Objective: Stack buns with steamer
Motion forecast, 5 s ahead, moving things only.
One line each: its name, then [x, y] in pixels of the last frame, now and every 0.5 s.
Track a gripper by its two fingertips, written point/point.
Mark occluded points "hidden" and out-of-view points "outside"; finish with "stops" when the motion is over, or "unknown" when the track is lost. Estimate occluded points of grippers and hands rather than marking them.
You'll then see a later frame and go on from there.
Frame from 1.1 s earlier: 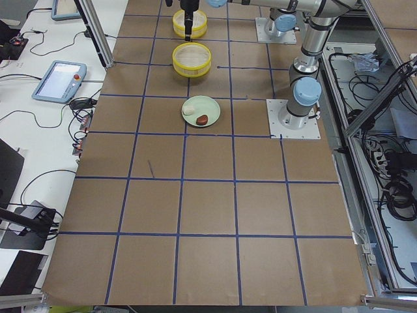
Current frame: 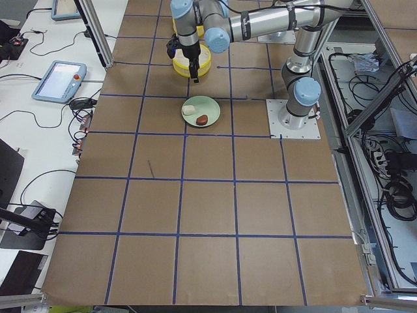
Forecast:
white bun: [188, 110] [188, 110] [188, 105] [189, 85] [189, 65] [189, 55] [189, 57] hidden hidden hidden hidden
brown bun: [202, 120] [202, 120] [202, 120] [201, 120] [200, 119] [200, 119] [200, 119] [200, 119] [200, 119] [199, 117] [195, 98]
yellow steamer basket: [190, 24] [190, 24] [190, 24] hidden hidden hidden [190, 24] [181, 23] [176, 26] [182, 40] [185, 43]
right gripper: [196, 82]/[195, 78] [191, 101]/[191, 96] [188, 109]/[188, 103] [189, 88]/[189, 83] [189, 67]/[189, 63] [191, 57]/[191, 53] [194, 61]/[194, 55] [194, 89]/[194, 84] [195, 112]/[195, 107] [197, 119]/[198, 113] [194, 100]/[194, 95]
left gripper: outside outside [182, 4]/[182, 2] [185, 8]/[185, 5] [187, 11]/[187, 8] [189, 13]/[189, 10] [190, 14]/[190, 11] [183, 12]/[183, 9] [180, 15]/[180, 12] [185, 29]/[185, 26] [188, 33]/[188, 30]

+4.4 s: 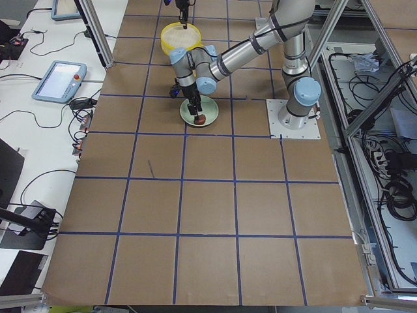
brown bun: [200, 119] [196, 101] [192, 83] [189, 66] [193, 60] [197, 53] [200, 49] [199, 51] stops
yellow steamer basket: [181, 39] [184, 43] [187, 46] [190, 50] stops
right gripper: [197, 121]/[198, 116] [194, 103]/[195, 98] [191, 85]/[191, 80] [188, 68]/[189, 64] [192, 62]/[192, 57] [196, 55]/[196, 51] [197, 49]/[197, 45] [193, 45]/[193, 40] [188, 40]/[188, 35] [190, 41]/[190, 37] [192, 42]/[192, 38]
left gripper: [185, 29]/[185, 25] [187, 32]/[187, 29] [190, 36]/[190, 33] [192, 38]/[192, 35] [192, 35]/[192, 32] [192, 32]/[192, 28] [192, 29]/[192, 25] outside outside outside outside

